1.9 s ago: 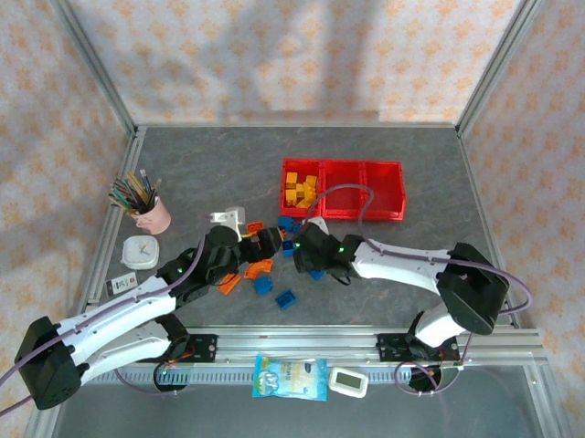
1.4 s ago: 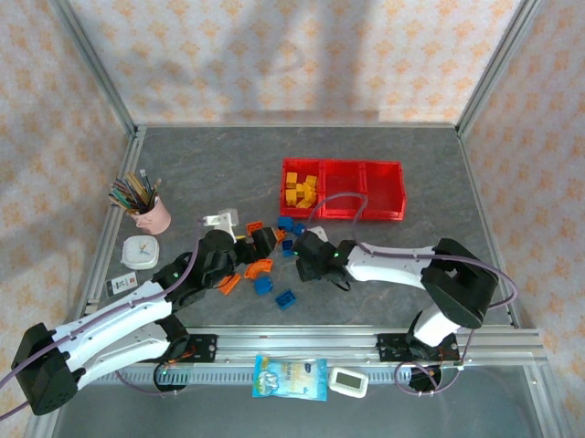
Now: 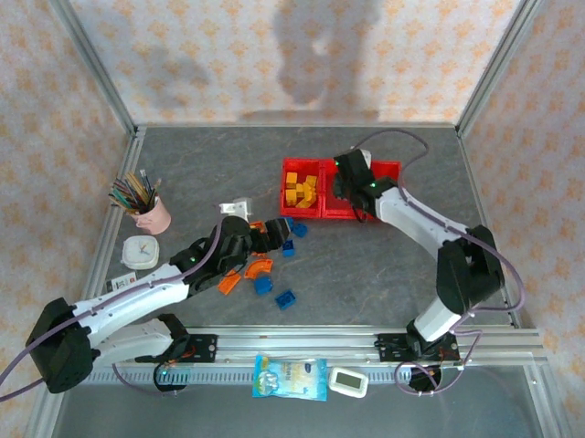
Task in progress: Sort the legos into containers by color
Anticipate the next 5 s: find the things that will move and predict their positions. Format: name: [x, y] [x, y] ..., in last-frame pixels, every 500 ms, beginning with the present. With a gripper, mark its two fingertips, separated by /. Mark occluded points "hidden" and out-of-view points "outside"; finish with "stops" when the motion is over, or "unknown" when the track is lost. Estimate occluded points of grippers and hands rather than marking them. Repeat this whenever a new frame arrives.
blue lego brick: [288, 248] [288, 248] [288, 248] [288, 248] [288, 248] hidden hidden hidden hidden hidden [331, 189]
left gripper: [285, 218]/[290, 233] [288, 215]/[292, 229] [287, 214]/[291, 229] [277, 214]/[282, 228] [262, 221]/[268, 235] [258, 222]/[264, 236] [254, 224]/[261, 237] [255, 224]/[261, 237] [274, 214]/[279, 229] [278, 213]/[282, 227] [279, 212]/[283, 226]
right gripper: [337, 196]/[339, 184] [335, 190]/[337, 177] [332, 186]/[335, 170] [323, 200]/[324, 183] [284, 243]/[286, 225] [284, 249]/[287, 234] [284, 255]/[287, 242] [295, 233]/[297, 221] [338, 197]/[340, 185] [333, 191]/[335, 177] [327, 187]/[330, 171]

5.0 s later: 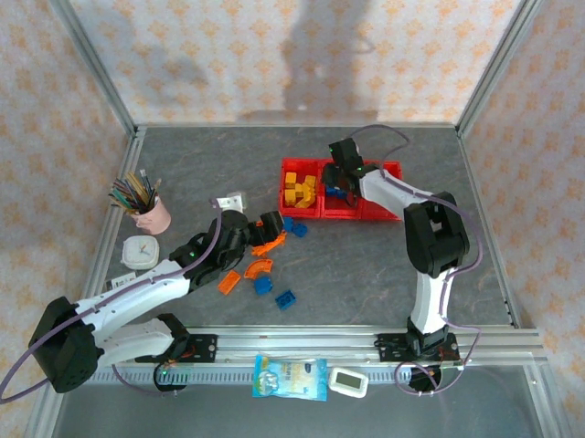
blue lego brick: [299, 229] [299, 229] [299, 229] hidden hidden hidden hidden hidden hidden hidden [335, 201]
left gripper: [279, 212]/[283, 226] [271, 215]/[276, 229] [264, 217]/[269, 231] [259, 217]/[265, 231] [259, 217]/[265, 231] [259, 218]/[266, 231] [260, 218]/[266, 232] [261, 217]/[267, 232] [267, 215]/[273, 229] [278, 211]/[282, 225] [280, 208]/[284, 223]
right gripper: [327, 187]/[330, 171] [309, 212]/[312, 196] [296, 231]/[299, 214] [291, 237]/[294, 221] [291, 236]/[295, 220] [293, 236]/[297, 222] [295, 237]/[299, 225] [298, 240]/[301, 228] [311, 225]/[314, 213] [331, 198]/[334, 186] [329, 194]/[332, 178]

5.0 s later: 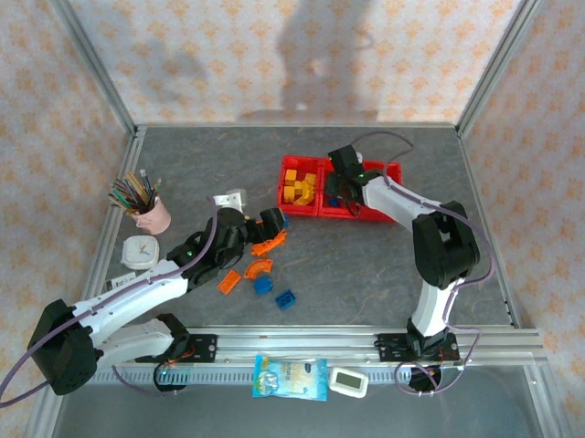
blue lego brick: [280, 220] hidden hidden hidden hidden hidden hidden hidden hidden [331, 195] [331, 195]
left gripper: [280, 208]/[284, 223] [269, 212]/[275, 226] [260, 214]/[266, 228] [257, 214]/[264, 229] [257, 214]/[263, 229] [258, 214]/[265, 228] [273, 210]/[278, 223] [281, 207]/[286, 221] [276, 211]/[280, 225] [270, 214]/[274, 228] [256, 220]/[261, 234]
right gripper: [329, 194]/[332, 178] [301, 214]/[303, 197] [277, 230]/[279, 213] [274, 228]/[277, 213] [276, 224]/[279, 210] [285, 216]/[287, 202] [314, 202]/[316, 189] [328, 201]/[330, 186] [313, 219]/[315, 203] [299, 237]/[300, 219] [284, 257]/[286, 240]

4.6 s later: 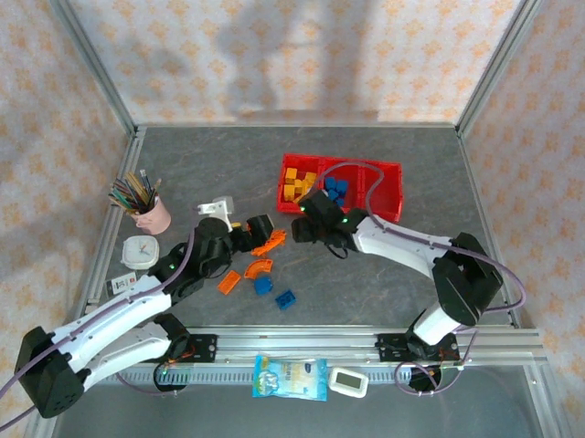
blue lego brick: [263, 285] hidden hidden hidden hidden hidden hidden hidden [346, 179] hidden [346, 179]
left gripper: [269, 214]/[273, 229] [252, 221]/[258, 235] [236, 228]/[243, 240] [229, 229]/[237, 241] [237, 222]/[244, 235] [247, 214]/[253, 228] [266, 203]/[271, 218] [277, 196]/[282, 210] [276, 193]/[280, 208] [264, 200]/[269, 215] [249, 219]/[255, 233]
right gripper: [296, 241]/[297, 223] [281, 261]/[283, 244] [266, 282]/[270, 265] [262, 283]/[266, 268] [275, 257]/[279, 243] [292, 229]/[295, 215] [321, 192]/[324, 179] [337, 169]/[340, 155] [328, 172]/[331, 156] [305, 207]/[306, 188] [286, 269]/[284, 250]

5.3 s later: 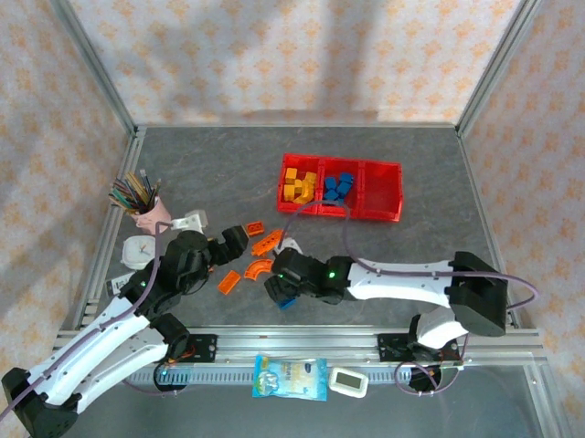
blue lego brick: [285, 299] hidden hidden hidden hidden hidden hidden hidden [347, 185] stops
left gripper: [242, 225]/[249, 239] [239, 232]/[246, 245] [246, 226]/[253, 239] [254, 221]/[260, 234] [261, 215]/[267, 229] [265, 212]/[270, 226] [269, 208]/[273, 223] [262, 207]/[267, 221] [245, 212]/[252, 226] [234, 216]/[241, 228] [233, 217]/[241, 230]
right gripper: [275, 302]/[270, 284] [277, 316]/[276, 294] [296, 277]/[295, 258] [316, 238]/[314, 223] [335, 200]/[333, 187] [338, 196]/[334, 182] [340, 192]/[335, 176] [304, 200]/[304, 182] [269, 231]/[271, 212] [251, 245]/[254, 227] [261, 249]/[258, 231]

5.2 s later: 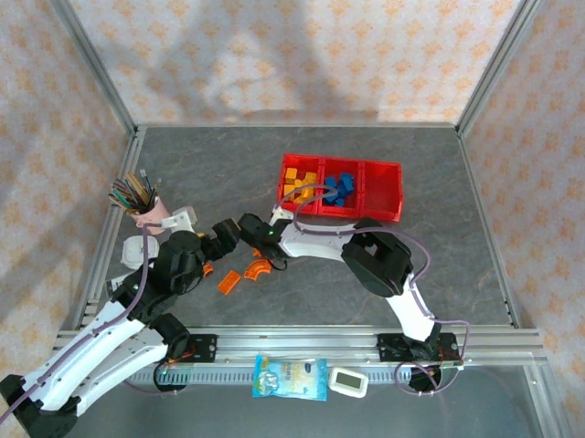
long orange lego piece: [269, 243] [293, 253] [295, 253] [319, 235] [352, 209] [378, 188] stops
left gripper: [232, 218]/[240, 231] [234, 219]/[242, 231] [239, 218]/[246, 232] [252, 219]/[258, 232] [279, 218]/[283, 232] [303, 216]/[306, 231] [299, 215]/[303, 230] [275, 218]/[280, 232] [250, 221]/[257, 235] [235, 224]/[244, 237] [230, 225]/[239, 238]
right gripper: [264, 251]/[260, 233] [289, 260]/[284, 246] [297, 261]/[291, 249] [321, 242]/[315, 230] [351, 214]/[350, 203] [373, 189]/[377, 178] [358, 189]/[362, 173] [316, 209]/[318, 192] [273, 229]/[274, 210] [250, 238]/[250, 219] [245, 239]/[246, 223]

